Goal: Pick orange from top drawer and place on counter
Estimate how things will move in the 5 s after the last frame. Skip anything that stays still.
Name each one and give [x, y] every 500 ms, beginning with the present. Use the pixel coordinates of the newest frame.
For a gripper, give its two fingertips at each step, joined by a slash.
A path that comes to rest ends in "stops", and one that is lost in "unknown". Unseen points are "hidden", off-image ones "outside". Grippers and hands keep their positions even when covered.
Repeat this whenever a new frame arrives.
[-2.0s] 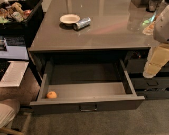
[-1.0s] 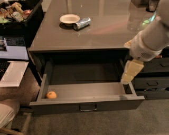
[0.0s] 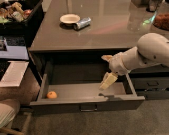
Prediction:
robot gripper: [101, 89]/[102, 57] [102, 88]/[103, 57] [96, 87]/[98, 57] [88, 87]/[87, 59] [79, 91]/[76, 65] [73, 95]/[68, 70] [67, 95]/[63, 72] [64, 91]/[61, 69] [62, 92]/[59, 70] [61, 96]/[57, 74] [59, 97]/[55, 78]

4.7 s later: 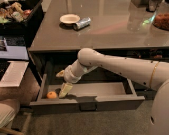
orange: [52, 95] [52, 95] [52, 95] [51, 95] [51, 95] [51, 95] [51, 95] [51, 93] [52, 91] [57, 81] [63, 71]
robot gripper: [61, 97]/[57, 76] [58, 97]/[55, 80] [57, 97]/[54, 82] [56, 98]/[53, 84] [54, 98]/[52, 85] [53, 98]/[51, 85] [51, 98]/[50, 86] [51, 98]/[49, 88] [51, 96]/[50, 87] [57, 86]/[56, 76] [63, 76]/[61, 65]

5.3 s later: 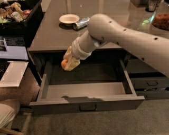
orange: [66, 64] [66, 51] [63, 44] [62, 41] [66, 42] [67, 42] [68, 41] [66, 40] [64, 39] stops
robot gripper: [66, 70]/[65, 58] [66, 57]/[65, 45] [62, 49]/[63, 38] [60, 46]/[63, 36] [63, 46]/[68, 38] [64, 47]/[70, 38] [65, 46]/[72, 37] [62, 44]/[69, 36] [60, 44]/[67, 35] [58, 44]/[65, 35] [58, 44]/[65, 35]

